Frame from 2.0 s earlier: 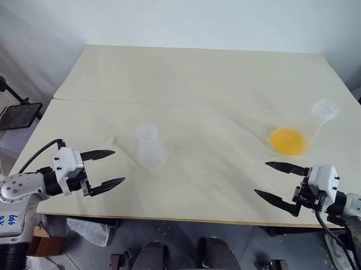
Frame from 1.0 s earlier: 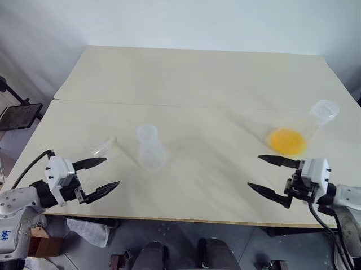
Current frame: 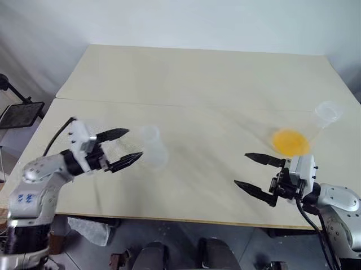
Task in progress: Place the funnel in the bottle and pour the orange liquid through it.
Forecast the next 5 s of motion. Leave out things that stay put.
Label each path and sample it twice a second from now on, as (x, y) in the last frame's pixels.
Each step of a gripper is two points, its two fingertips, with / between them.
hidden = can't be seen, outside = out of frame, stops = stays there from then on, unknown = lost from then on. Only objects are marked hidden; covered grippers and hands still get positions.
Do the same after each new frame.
frosted plastic conical flask: (153, 148) (168, 147) (183, 145) (200, 145) (212, 143) (214, 141) (208, 136) (209, 137) (210, 138) (208, 137) (206, 137)
small clear funnel: (105, 147) hidden hidden hidden (112, 145) (112, 145) (110, 146) hidden (113, 145) (111, 146) (109, 146)
large clear plastic carafe: (306, 131) (309, 133) (313, 134) (311, 133) (313, 133) (313, 133) (310, 132) (312, 133) (314, 134) (311, 133) (309, 132)
left gripper: (130, 130)/(143, 152) (154, 127)/(167, 148) (179, 123)/(191, 143) (204, 124)/(214, 142) (222, 125)/(227, 144) (224, 122)/(230, 142) (198, 125)/(203, 150) (126, 153)/(141, 171) (46, 184)/(74, 194) (85, 148)/(111, 156) (107, 142)/(129, 147)
right gripper: (244, 154)/(234, 181) (257, 159)/(243, 183) (270, 163)/(251, 185) (284, 172)/(261, 190) (290, 176)/(265, 190) (285, 174)/(259, 188) (276, 168)/(252, 183) (251, 157)/(233, 177) (224, 146)/(213, 170) (227, 151)/(216, 175) (229, 151)/(217, 174)

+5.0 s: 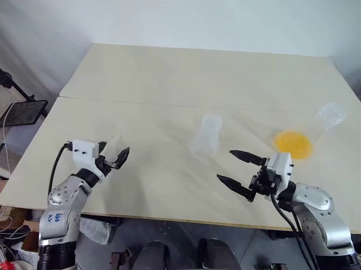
small clear funnel: (109, 146) (111, 146) (151, 108) (193, 94) (208, 104) (212, 108) (216, 116) (215, 116) (213, 116) stops
left gripper: (107, 142)/(129, 147) (119, 145)/(124, 146) (149, 112)/(151, 114) (183, 98)/(184, 101) (200, 104)/(200, 108) (205, 101)/(203, 112) (216, 93)/(205, 122) (180, 84)/(181, 115) (174, 99)/(177, 128) (167, 114)/(173, 141) (168, 115)/(174, 142)
right gripper: (229, 151)/(217, 174) (234, 151)/(220, 173) (250, 155)/(232, 176) (267, 162)/(245, 181) (274, 165)/(250, 183) (271, 162)/(247, 180) (267, 161)/(244, 179) (275, 162)/(250, 178) (314, 158)/(283, 168) (353, 154)/(315, 159) (347, 136)/(311, 139)

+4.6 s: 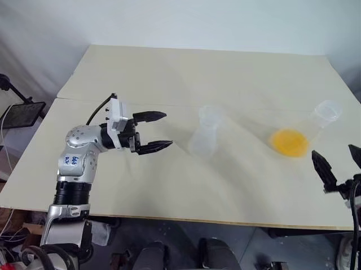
large clear plastic carafe: (305, 130) (306, 130) (307, 130) (307, 130) (307, 130) (304, 127) (280, 113) (253, 109) (256, 104) (258, 96) (259, 90)
left gripper: (167, 115)/(173, 142) (168, 115)/(174, 143) (169, 116)/(175, 143) (169, 116)/(176, 144) (169, 114)/(176, 142) (169, 114)/(177, 142) (170, 114)/(177, 142) (171, 113)/(179, 141) (174, 114)/(182, 141) stops
right gripper: (349, 145)/(312, 150) (346, 134)/(311, 136) (344, 124)/(309, 122) (341, 116)/(307, 112) (337, 115)/(309, 110) (327, 109)/(306, 105) (296, 93)/(273, 93) (257, 91)/(239, 95) (247, 84)/(232, 99) (237, 76)/(226, 101) (233, 79)/(227, 103)

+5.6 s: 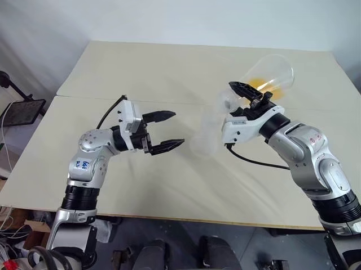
large clear plastic carafe: (260, 83) (261, 78) (262, 72) (263, 69) (264, 68) (266, 67) (267, 67) (265, 68) (264, 69) (264, 67) (268, 65)
right gripper: (228, 83)/(229, 105) (227, 82)/(228, 104) (225, 80)/(228, 103) (225, 79)/(228, 102) (227, 78)/(230, 100) (230, 76)/(232, 99) (230, 77)/(232, 99) (228, 79)/(231, 101) (226, 82)/(230, 103) (226, 81)/(230, 103) (232, 72)/(233, 96)

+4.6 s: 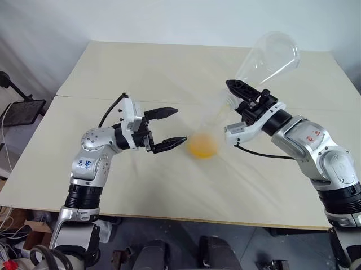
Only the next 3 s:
large clear plastic carafe: (264, 66) (269, 65) (288, 75) (312, 109) (309, 125) (308, 129) (306, 129)
left gripper: (178, 110)/(187, 138) (176, 111)/(185, 138) (174, 113)/(183, 139) (175, 114)/(183, 141) (176, 113)/(184, 139) (170, 119)/(178, 145) (148, 133)/(157, 158)
right gripper: (226, 81)/(230, 103) (234, 70)/(234, 94) (275, 64)/(264, 79) (332, 87)/(310, 84) (338, 105)/(307, 102) (343, 115)/(313, 118) (306, 148)/(290, 169)

